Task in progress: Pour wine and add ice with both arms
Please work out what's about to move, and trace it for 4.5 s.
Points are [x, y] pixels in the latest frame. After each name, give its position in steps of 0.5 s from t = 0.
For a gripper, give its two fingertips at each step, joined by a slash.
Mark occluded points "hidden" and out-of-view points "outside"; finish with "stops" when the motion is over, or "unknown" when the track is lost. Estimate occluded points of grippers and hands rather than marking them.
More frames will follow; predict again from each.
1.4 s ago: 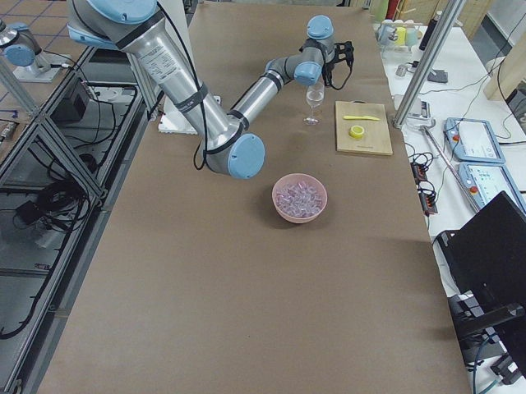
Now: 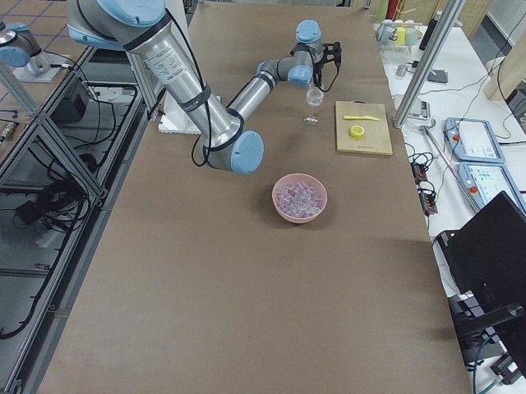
robot's right gripper: [318, 72]/[319, 86] [320, 65]/[321, 84] [339, 84]/[339, 106] [351, 132]/[352, 155] [342, 183]/[350, 205] [320, 226]/[326, 252] [311, 242]/[314, 270] [311, 243]/[313, 272] stops

